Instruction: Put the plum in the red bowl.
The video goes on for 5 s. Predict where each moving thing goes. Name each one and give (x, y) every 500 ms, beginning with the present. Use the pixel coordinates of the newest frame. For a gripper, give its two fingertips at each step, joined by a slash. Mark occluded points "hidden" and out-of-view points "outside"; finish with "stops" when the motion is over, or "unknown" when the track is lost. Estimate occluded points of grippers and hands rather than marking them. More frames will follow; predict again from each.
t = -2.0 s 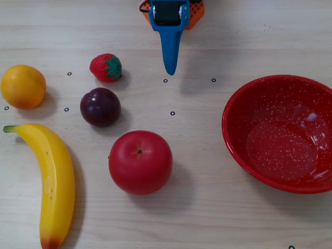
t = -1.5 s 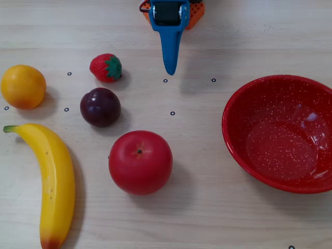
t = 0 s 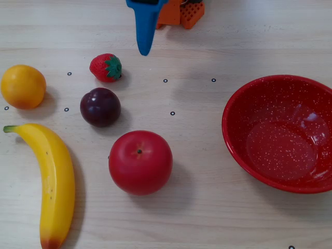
dark purple plum: (101, 107) (101, 107) (101, 107) (101, 107) (100, 108) (100, 109) (99, 110) (98, 110) (99, 109) (99, 108) (101, 96)
blue robot gripper: (145, 55)/(146, 52) (119, 80)/(132, 60) (93, 104)/(118, 68) (88, 124)/(113, 81) (88, 140)/(110, 94) (87, 140)/(108, 95) (85, 141)/(106, 97) (85, 140)/(104, 98) (90, 135)/(104, 98) (92, 133)/(104, 98) (95, 121)/(106, 85)

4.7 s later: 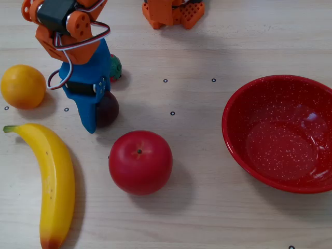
dark purple plum: (99, 108) (98, 85) (140, 64) (214, 72) (286, 94) (276, 126) (303, 122) (297, 119) (295, 119) (300, 120) (290, 116)
blue robot gripper: (92, 133)/(104, 98) (92, 110)/(104, 75) (139, 90)/(143, 56) (222, 98)/(207, 64) (306, 121)/(269, 86) (327, 125)/(275, 90) (281, 63)/(269, 56) outside outside (166, 31)/(166, 27) (161, 74)/(161, 69)

